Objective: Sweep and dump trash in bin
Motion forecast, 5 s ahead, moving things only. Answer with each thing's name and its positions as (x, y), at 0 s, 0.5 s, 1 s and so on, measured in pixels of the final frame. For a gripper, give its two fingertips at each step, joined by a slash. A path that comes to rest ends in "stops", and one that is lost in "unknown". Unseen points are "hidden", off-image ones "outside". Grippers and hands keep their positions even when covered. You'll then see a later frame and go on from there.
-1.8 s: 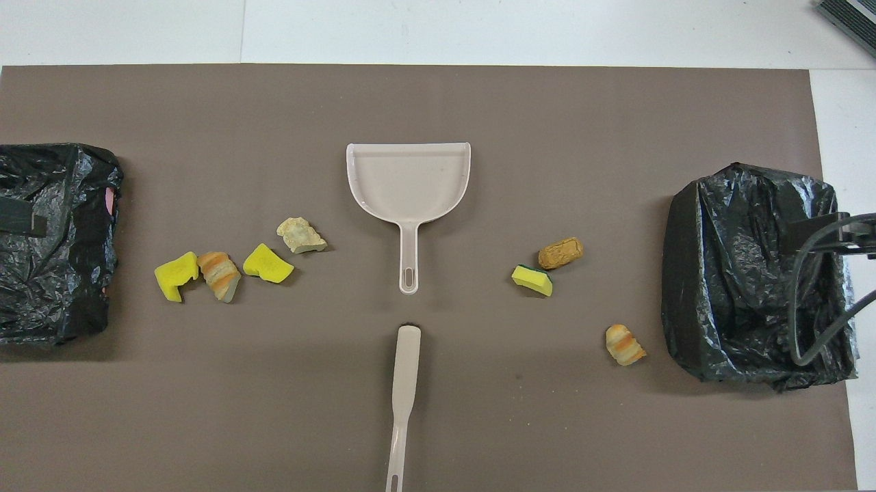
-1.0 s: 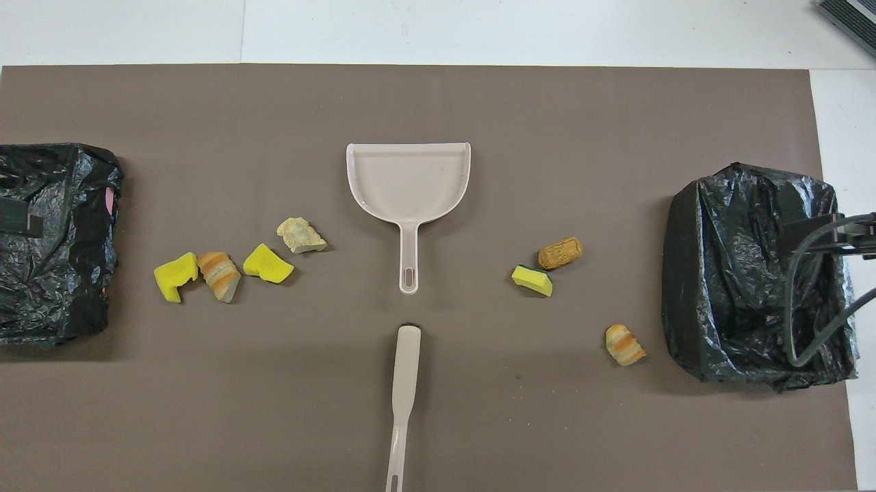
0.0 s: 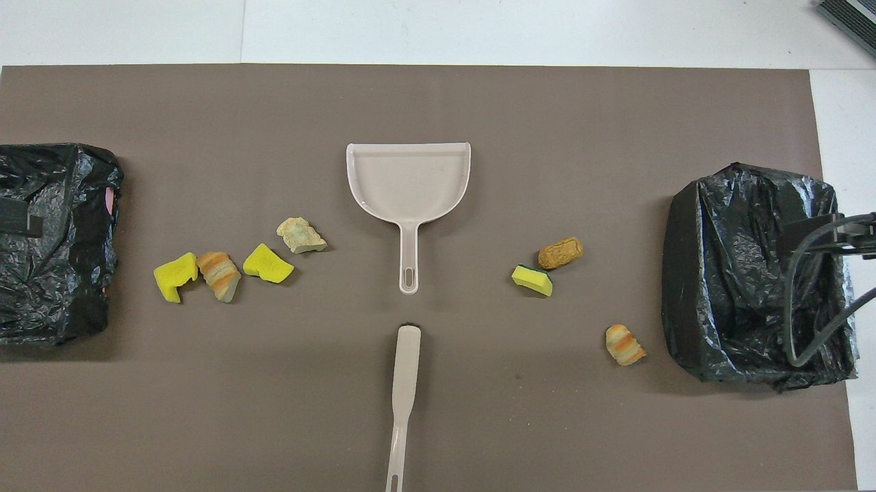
robot's left gripper: (30, 227)/outside (30, 227)/outside (30, 227)/outside (32, 227)/outside (68, 208)/outside (215, 280)/(144, 271) (351, 362)/(288, 349) (416, 427)/(362, 413) (422, 441)/(370, 427) (420, 433)/(371, 421) (398, 431)/(384, 427)
robot's right gripper: (864, 249)/(784, 245) (864, 249)/(784, 245) (864, 249)/(784, 245) (864, 249)/(784, 245) (864, 249)/(784, 245) (864, 249)/(784, 245) (864, 249)/(784, 245) (864, 249)/(784, 245) (864, 249)/(784, 245) (857, 248)/(776, 246) (818, 242)/(740, 245)

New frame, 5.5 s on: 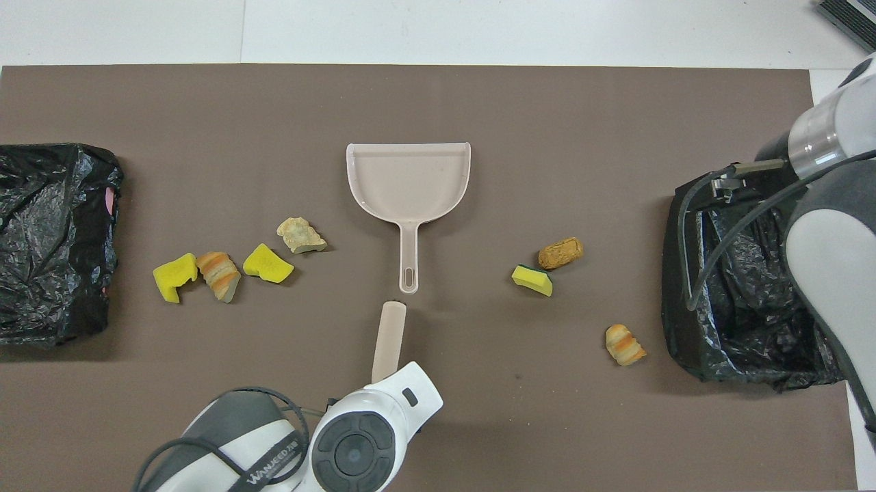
beige dustpan: (408, 191) (408, 191) (408, 191) (408, 191) (408, 191) (408, 191) (403, 185) (436, 189) (463, 203) (463, 232) (458, 249)
beige hand brush: (382, 385) (282, 352) (183, 319) (133, 298) (153, 296) (163, 282) (129, 269) (156, 286) (204, 302) (236, 296) (217, 286)
notched yellow sponge piece: (175, 275) (175, 275) (175, 275) (176, 275) (182, 273) (199, 262) (178, 256) (186, 259) (222, 266) (258, 261) (234, 245)
yellow sponge piece: (267, 264) (267, 264) (267, 264) (267, 264) (267, 264) (275, 264) (276, 264) (276, 264) (293, 264) (326, 265) (327, 265)
orange-striped bread piece: (219, 275) (219, 275) (219, 275) (219, 275) (221, 275) (237, 280) (239, 280) (239, 280) (259, 284) (296, 293) (296, 294)
robot's left gripper: (386, 410)/(372, 407) (298, 391)/(281, 392) (177, 344)/(160, 346) (133, 318)/(118, 321) (157, 316)/(142, 319) (175, 308)/(160, 310) (125, 285)/(109, 288) (149, 307)/(134, 310) (215, 321)/(200, 322) (259, 313)/(244, 317) (213, 304)/(199, 309)
robot's right gripper: (754, 204)/(683, 210) (711, 181)/(642, 186) (584, 198)/(519, 200) (483, 212)/(427, 214) (435, 237)/(385, 241) (432, 250)/(396, 253) (420, 251)/(404, 253) (480, 235)/(463, 244) (545, 230)/(536, 246) (538, 223)/(538, 240) (535, 227)/(537, 244)

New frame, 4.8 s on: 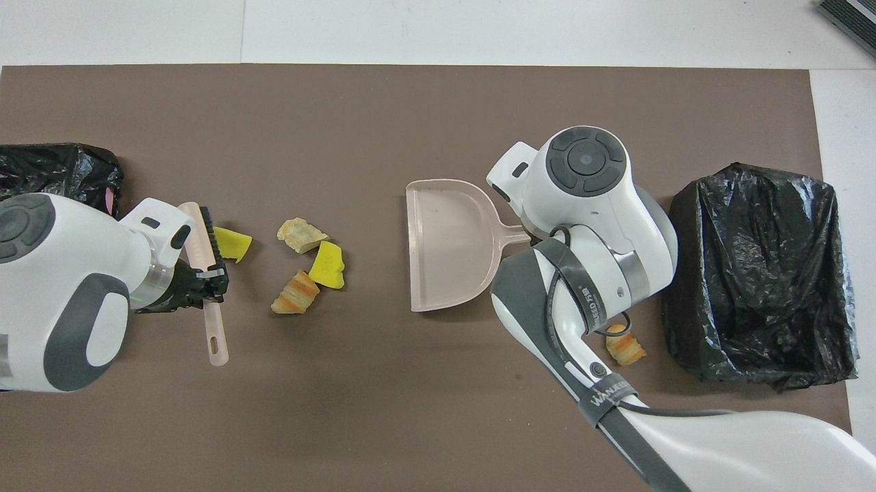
beige dustpan: (460, 243) (456, 256) (442, 257) (437, 253) stops
beige hand brush: (207, 276) (228, 297) (320, 309) (363, 301) (359, 280) (311, 264) (283, 260) (337, 271) (368, 293) (328, 312) (366, 338)
notched yellow sponge piece: (230, 245) (239, 245) (336, 253) (378, 245) (384, 232) (364, 235) (368, 235) (399, 238) (433, 241) stops
yellow sponge piece: (327, 265) (327, 265) (370, 253) (397, 248) (394, 243) (389, 239) (391, 239) (417, 246) (446, 253) stops
orange-striped bread piece: (296, 294) (296, 294) (352, 291) (376, 290) (375, 291) (371, 292) (371, 292) (371, 292) hidden (379, 297) (385, 294)
pale bread chunk: (300, 235) (300, 235) (326, 221) (328, 228) (328, 228) (328, 228) (328, 228) (367, 226) (409, 223) stops
robot's left gripper: (219, 295)/(204, 300) (238, 313)/(225, 317) (327, 325)/(314, 328) (380, 322)/(367, 325) (372, 299)/(358, 303) (310, 281)/(296, 286) (306, 277)/(293, 281) (373, 292)/(360, 294) (393, 303)/(379, 306) (339, 318)/(326, 325) (386, 349)/(373, 356)
robot's right gripper: (535, 223)/(537, 240) (530, 230)/(533, 247) (516, 235)/(518, 252) (510, 234)/(511, 250) stops

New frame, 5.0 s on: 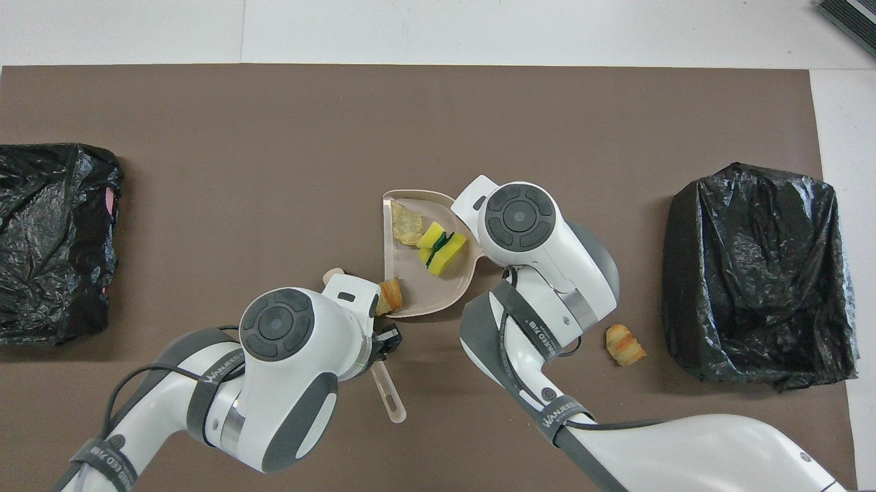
beige dustpan: (435, 253) (435, 253) (441, 246) (473, 221) (522, 207) (661, 193) (773, 222) (836, 251) (840, 264) (840, 263) (851, 260)
beige hand brush: (364, 340) (389, 303) (365, 308) (337, 337) (361, 372) (381, 396) (383, 398) (389, 392) stops
notched yellow sponge piece: (433, 241) (433, 241) (437, 234) (469, 209) (520, 191) (658, 178) (770, 206) (826, 238) (806, 250) (798, 248) (790, 253)
yellow sponge piece: (446, 253) (446, 253) (452, 247) (483, 224) (533, 208) (669, 198) (784, 225) (844, 254) (831, 263) (826, 260) (824, 259)
orange-striped bread piece: (383, 295) (418, 282) (422, 275) (448, 254) (497, 242) (631, 233) (744, 258) (786, 288) (744, 305) (742, 317) (740, 324)
pale bread chunk: (407, 224) (407, 224) (411, 217) (440, 191) (486, 174) (618, 159) (727, 193) (768, 229) (729, 252) stops
robot's left gripper: (383, 352)/(371, 358) (407, 318)/(395, 324) (374, 314)/(361, 320) (347, 359)/(331, 361) (390, 413)/(375, 415) (394, 417)/(380, 419) (395, 412)/(379, 414) (406, 393)/(357, 401) (356, 313)/(305, 325) (267, 272)/(213, 282) (162, 265)/(101, 270)
robot's right gripper: (509, 237)/(509, 254) (509, 237)/(509, 253) (511, 234)/(511, 251) (557, 210)/(557, 228) (674, 179)/(674, 199) (819, 187)/(821, 208) outside outside outside outside outside

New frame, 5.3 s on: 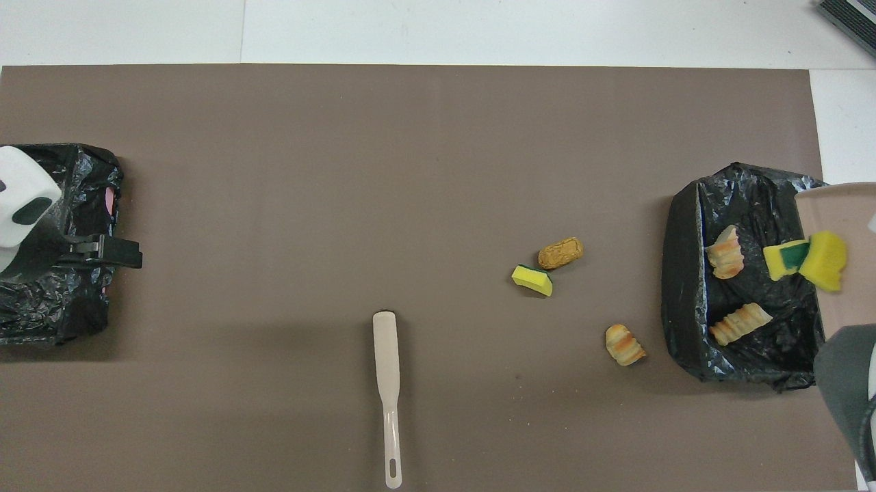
beige dustpan: (862, 257) (838, 264) (834, 260) (807, 246) (737, 213) (668, 187) (559, 183) (461, 187) (421, 184) (393, 177) (393, 174)
notched yellow sponge piece: (787, 258) (754, 273) (753, 271) hidden hidden (754, 275) hidden (754, 275) stops
yellow sponge piece: (824, 260) (772, 269) (762, 275) hidden (787, 271) (787, 271) hidden (787, 271) stops
robot's left gripper: (130, 257)/(62, 261) (79, 246)/outside (73, 245)/outside (67, 249)/outside stops
robot's right gripper: outside outside outside outside (860, 240)/(848, 263) (749, 249)/(731, 264) (602, 261)/(582, 267) (477, 266)/(459, 268) (411, 252)/(393, 253) (414, 240)/(392, 241) (427, 223)/(375, 226)

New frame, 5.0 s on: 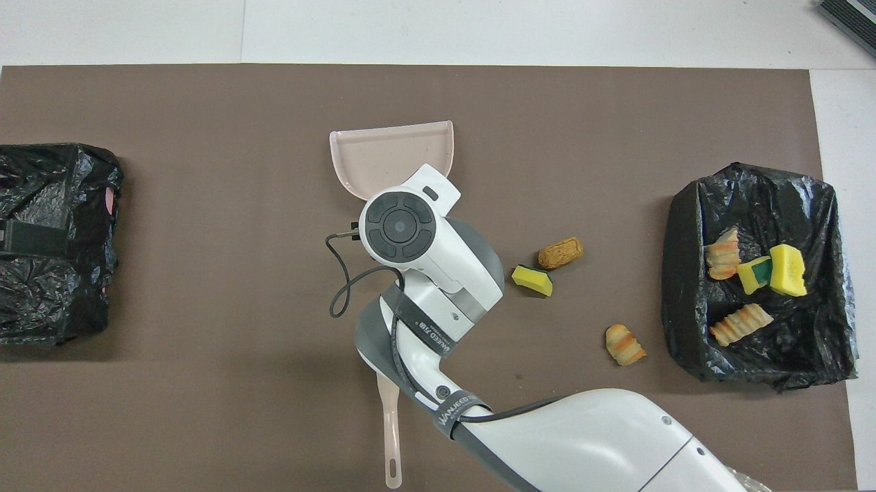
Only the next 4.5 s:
beige hand brush: (389, 392) (389, 392) (389, 392) (389, 392) (389, 392) (388, 392) (402, 391) (436, 383) (503, 359) (571, 354)
robot's left gripper: (67, 249)/outside (80, 257)/outside (126, 219)/(44, 218) (254, 180)/(185, 181) (351, 191)/(293, 191) (407, 194)/(354, 197) (424, 229)/(373, 230) (424, 235)/(375, 237) (423, 240)/(379, 243) (407, 240)/(390, 241)
robot's right gripper: (426, 224)/(375, 227) (424, 250)/(371, 253) (415, 348)/(359, 348) (416, 411)/(362, 412) (421, 424)/(380, 423) (402, 429)/(386, 429) (400, 428)/(385, 428) (458, 418)/(442, 417) (515, 393)/(498, 392) (580, 384)/(563, 381)

